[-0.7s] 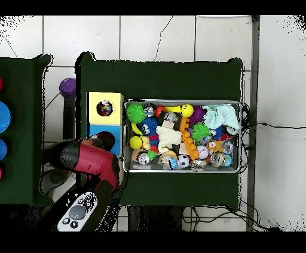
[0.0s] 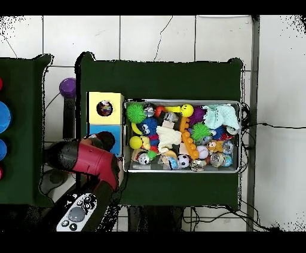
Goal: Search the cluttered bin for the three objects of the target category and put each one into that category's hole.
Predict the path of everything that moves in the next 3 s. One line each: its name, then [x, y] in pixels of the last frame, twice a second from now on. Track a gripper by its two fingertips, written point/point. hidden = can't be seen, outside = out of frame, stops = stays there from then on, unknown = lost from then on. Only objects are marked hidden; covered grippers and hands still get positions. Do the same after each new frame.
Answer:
small toy figure: [92, 144] [93, 141] [95, 139] [97, 138] [100, 136] [101, 135] [102, 135]
gripper: [107, 142]/[108, 143] [107, 136]/[111, 144] [108, 134]/[113, 142] [109, 134]/[114, 142] [111, 132]/[115, 141] [109, 133]/[111, 142] [106, 132]/[107, 139]

